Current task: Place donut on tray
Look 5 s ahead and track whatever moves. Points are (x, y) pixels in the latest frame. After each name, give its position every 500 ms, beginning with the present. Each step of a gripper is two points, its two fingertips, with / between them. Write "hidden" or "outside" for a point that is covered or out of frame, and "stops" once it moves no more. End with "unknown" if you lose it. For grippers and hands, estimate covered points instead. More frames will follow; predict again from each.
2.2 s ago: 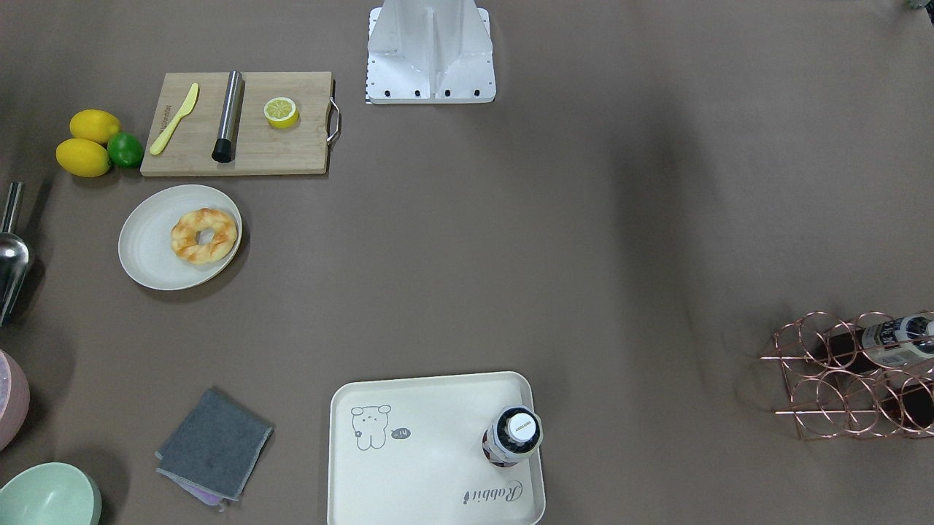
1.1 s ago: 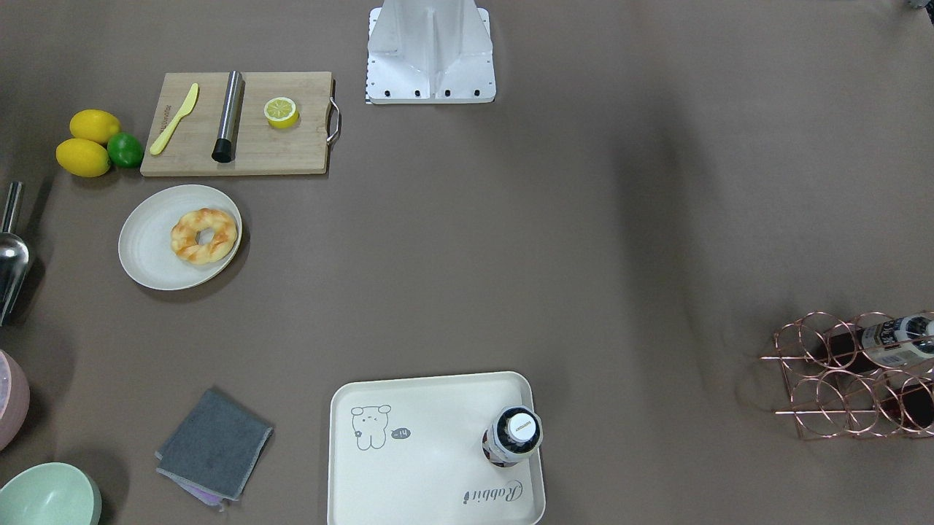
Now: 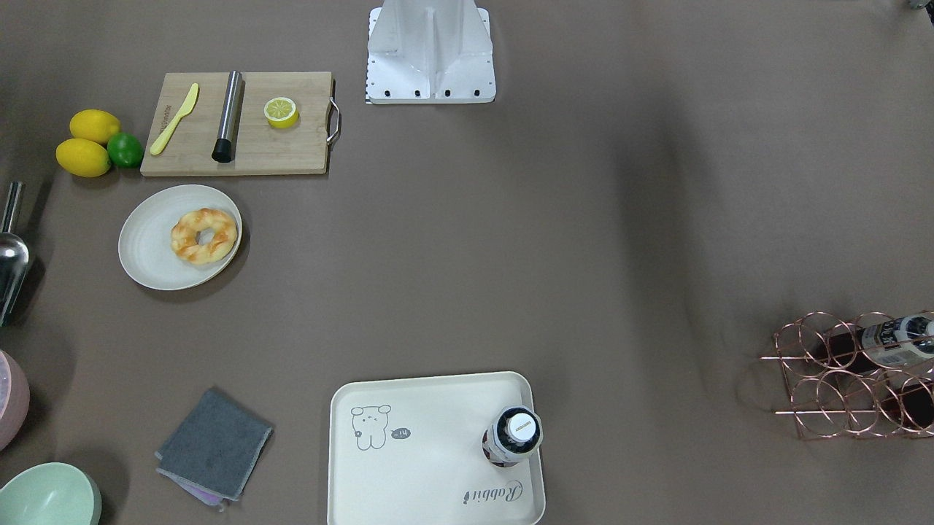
round white plate: (180, 238) (180, 238) (180, 238) (180, 238) (180, 238) (180, 238) (180, 238) (180, 238) (184, 238) (192, 239) (199, 235)
golden donut: (204, 236) (204, 236) (204, 236) (204, 236) (204, 236) (204, 236) (204, 236) (204, 236) (208, 239) (214, 243) (223, 238)
black robot gripper: outside outside outside outside (38, 219)/(28, 197) (78, 228)/(69, 207) (129, 240)/(123, 221) (144, 239)/(138, 221) (146, 239)/(141, 225) stops

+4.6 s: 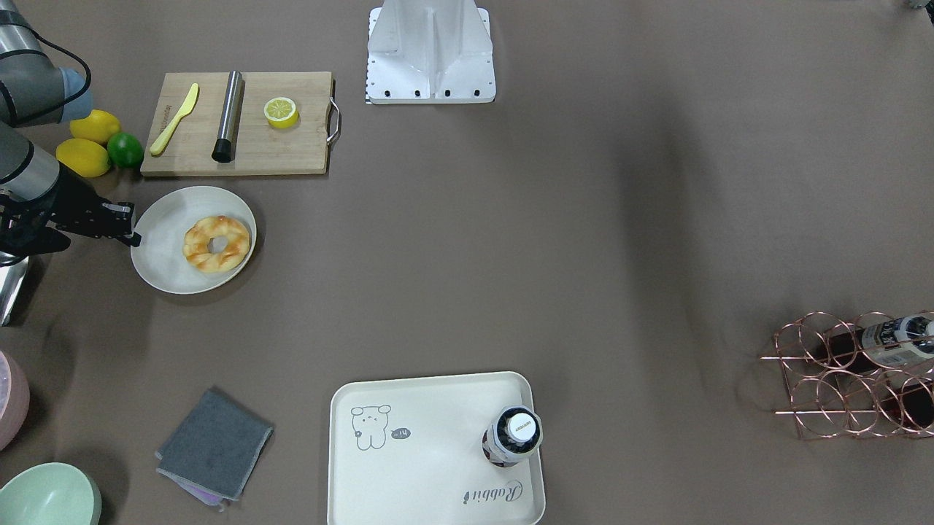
round white plate: (194, 239) (201, 234) (233, 279) (267, 327) (316, 375) (366, 424) (395, 452) (399, 456) stops
golden donut: (216, 244) (226, 237) (258, 282) (294, 331) (342, 381) (390, 431) (416, 460) (417, 464) stops
black robot gripper: (140, 241)/(137, 236) (146, 236)/(143, 231) (173, 279)/(170, 274) (204, 325)/(201, 320) (260, 367)/(259, 361) (315, 410)/(317, 402) (343, 431)/(347, 420) (336, 425)/(342, 412) (320, 414)/(327, 398) (197, 339)/(200, 321) (134, 300)/(136, 281)

